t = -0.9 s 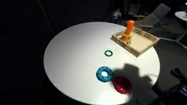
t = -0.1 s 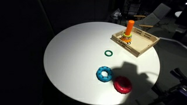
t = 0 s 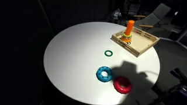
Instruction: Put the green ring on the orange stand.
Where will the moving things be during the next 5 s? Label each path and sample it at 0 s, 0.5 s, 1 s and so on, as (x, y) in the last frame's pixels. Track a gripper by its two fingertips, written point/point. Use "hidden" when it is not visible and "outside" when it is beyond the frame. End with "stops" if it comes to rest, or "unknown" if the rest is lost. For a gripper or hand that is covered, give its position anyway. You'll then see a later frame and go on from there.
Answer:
gripper: outside/(175, 40) (167, 36)/(150, 40) (148, 39)/(133, 42) (144, 38)/(130, 42) (136, 39)/(123, 41) (126, 44)/(114, 45) (119, 48)/(108, 50) (115, 49)/(104, 51) (113, 50)/(103, 52) (112, 51)/(103, 53) (112, 50)/(105, 52)

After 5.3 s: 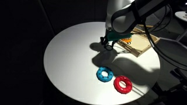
small green ring: (109, 48) (113, 33) (118, 25) (124, 18) (129, 19) (131, 20) (132, 21) (132, 20) (132, 20) (132, 21) (129, 29)
gripper: (112, 46)/(105, 47) (117, 32)/(109, 33) (123, 21)/(115, 22) (129, 16)/(120, 17) (132, 19)/(124, 19) (135, 19)/(127, 20) (137, 19)/(128, 20) (135, 20)/(127, 20) (135, 20)/(127, 20) (135, 20)/(127, 20) (137, 23)/(126, 23)

